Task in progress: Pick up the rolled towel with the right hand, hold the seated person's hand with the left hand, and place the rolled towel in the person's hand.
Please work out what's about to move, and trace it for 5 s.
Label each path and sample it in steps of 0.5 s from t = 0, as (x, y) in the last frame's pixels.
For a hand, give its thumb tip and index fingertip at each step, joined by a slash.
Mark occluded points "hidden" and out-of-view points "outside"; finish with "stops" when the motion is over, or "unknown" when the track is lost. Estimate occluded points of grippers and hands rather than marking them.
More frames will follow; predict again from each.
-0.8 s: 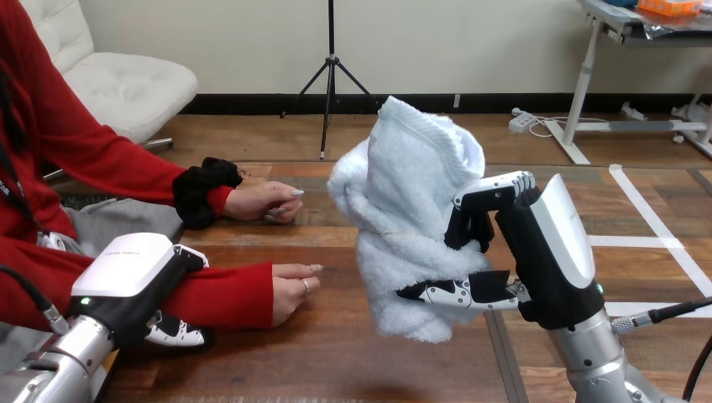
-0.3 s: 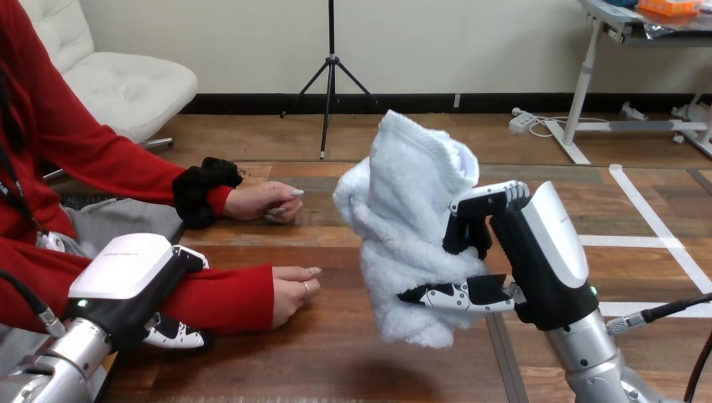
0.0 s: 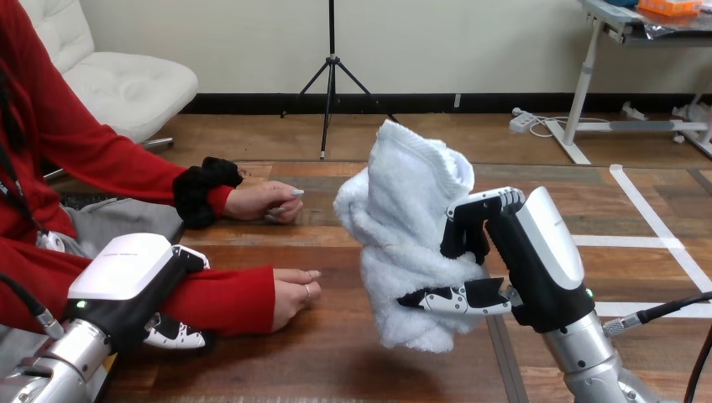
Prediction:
rolled white towel: (413, 237) (409, 246) (406, 249) (398, 253) (390, 259) (386, 273) (376, 280) (360, 283) (344, 284) (333, 279) (327, 269)
left robot hand: (210, 340)/(208, 268) (211, 337)/(206, 267) (211, 338)/(205, 267) (213, 338)/(205, 266) (215, 337)/(206, 264) (217, 334)/(209, 263) (221, 333)/(214, 260) (227, 328)/(220, 253) (236, 319)/(227, 242) (245, 307)/(236, 227) (254, 294)/(246, 211)
right robot hand: (396, 301)/(447, 255) (394, 306)/(443, 260) (392, 308)/(438, 263) (383, 311)/(429, 264) (375, 317)/(421, 269) (373, 327)/(416, 279) (364, 333)/(408, 287) (347, 337)/(392, 291) (328, 341)/(373, 294) (313, 339)/(360, 291) (301, 333)/(350, 284)
human hand on the right: (320, 274)/(319, 289) (319, 278)/(319, 294) (319, 283)/(319, 298) (323, 286)/(323, 301) (328, 292)/(328, 306) (327, 297)/(332, 309) (325, 296)/(334, 305) (317, 270)/(337, 287) (304, 228)/(340, 262) (292, 202)/(339, 235) (282, 187)/(334, 206)

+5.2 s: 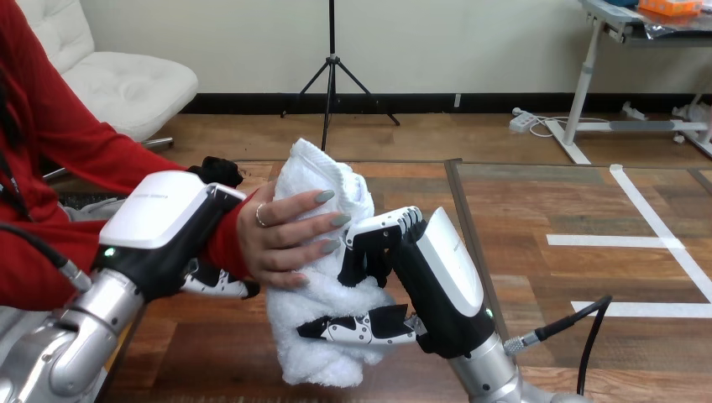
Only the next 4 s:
rolled white towel: (325, 265) (327, 261) (329, 256) (330, 252) (332, 248) stops
left robot hand: (258, 288)/(250, 205) (262, 282)/(256, 195) (266, 275)/(262, 185) (270, 268)/(268, 175) (274, 268)/(271, 171) (277, 270)/(273, 168) (278, 278)/(274, 166) (282, 285)/(262, 151) (288, 292)/(253, 147)
right robot hand: (296, 331)/(346, 282) (298, 326)/(349, 277) (300, 321)/(352, 273) (303, 316)/(355, 268) (312, 313)/(358, 259) (318, 309)/(360, 253) (319, 303)/(358, 250) (331, 299)/(362, 244) (343, 296)/(365, 237)
human hand on the right: (278, 180)/(333, 195) (278, 177)/(329, 188) (278, 174)/(325, 181) (278, 171)/(322, 175) (279, 169)/(320, 172) (282, 167)/(321, 170) (285, 166)/(324, 168) (289, 165)/(329, 166) (292, 167)/(330, 168)

